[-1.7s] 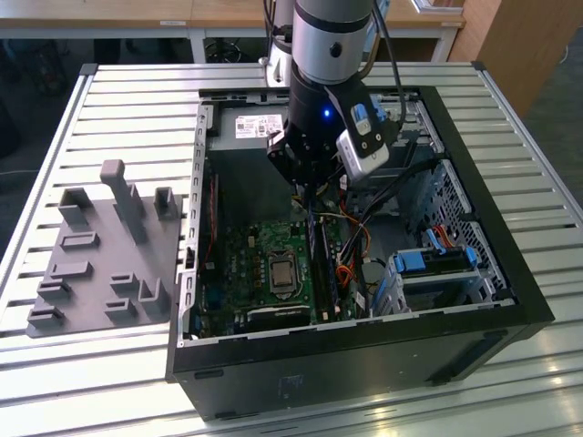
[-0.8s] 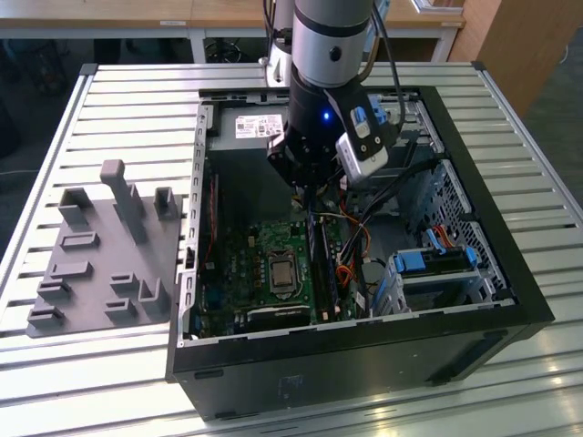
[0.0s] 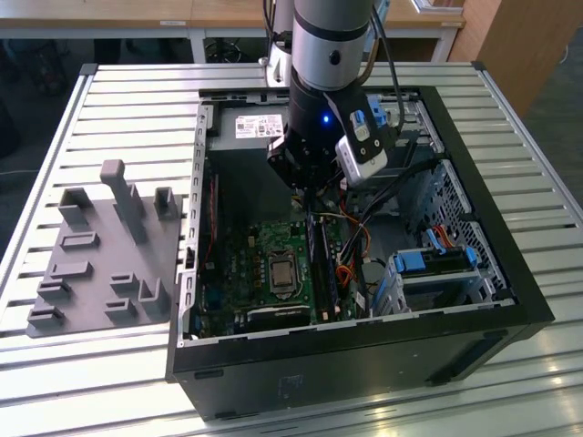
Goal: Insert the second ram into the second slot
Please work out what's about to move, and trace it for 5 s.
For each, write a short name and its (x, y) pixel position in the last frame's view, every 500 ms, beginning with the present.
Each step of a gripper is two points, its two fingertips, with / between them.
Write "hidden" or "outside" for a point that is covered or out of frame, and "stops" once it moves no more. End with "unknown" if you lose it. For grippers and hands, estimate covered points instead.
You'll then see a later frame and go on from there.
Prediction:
RAM stick: (311, 230) (311, 232) (311, 233) (311, 235) (311, 236) (312, 240) (313, 244) (313, 246) (312, 248) (312, 250) (313, 254)
black robot gripper: (306, 218)/(313, 218) (306, 220)/(314, 220) (307, 222)/(314, 222) (307, 223)/(314, 223) (307, 225)/(314, 225) (308, 229)/(315, 229) (308, 233)/(316, 233) (309, 235)/(316, 235) (307, 237)/(315, 237) (308, 240)/(315, 240) (308, 243)/(316, 243)

